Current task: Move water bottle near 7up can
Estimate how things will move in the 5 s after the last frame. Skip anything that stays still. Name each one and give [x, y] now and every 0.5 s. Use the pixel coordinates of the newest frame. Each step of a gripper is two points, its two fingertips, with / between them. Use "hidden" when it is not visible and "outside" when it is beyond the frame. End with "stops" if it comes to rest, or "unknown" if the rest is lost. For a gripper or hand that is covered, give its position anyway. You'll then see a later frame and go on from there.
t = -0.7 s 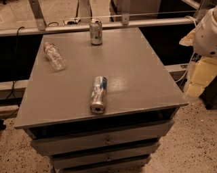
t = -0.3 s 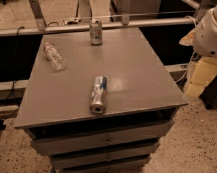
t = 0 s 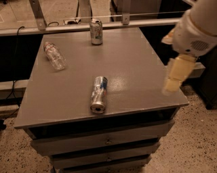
clear plastic water bottle: [55, 56] [55, 56] [55, 56] [55, 56] [55, 56] [55, 56] [55, 56] [56, 56] [61, 54] [70, 52] [81, 48]
robot gripper: [167, 93]/[163, 41] [126, 83]/[128, 38] [99, 79]/[106, 37] [81, 76]/[91, 38] [62, 73]/[76, 38] [49, 75]/[67, 43] [44, 73]/[63, 48] [46, 69]/[63, 51] [54, 65]/[68, 54] [66, 60]/[77, 53] [79, 55]/[88, 48]

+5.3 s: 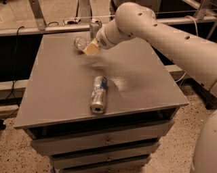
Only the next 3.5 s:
clear plastic water bottle: [86, 46] [89, 46] [92, 45] [95, 44] [97, 44] [97, 44] stops
robot gripper: [84, 52]/[93, 45] [88, 52]/[97, 44] [94, 52]/[101, 44] [97, 52]/[104, 43] [100, 51]/[106, 42] [102, 54]/[110, 39] [103, 56]/[113, 36] [104, 58]/[115, 34]

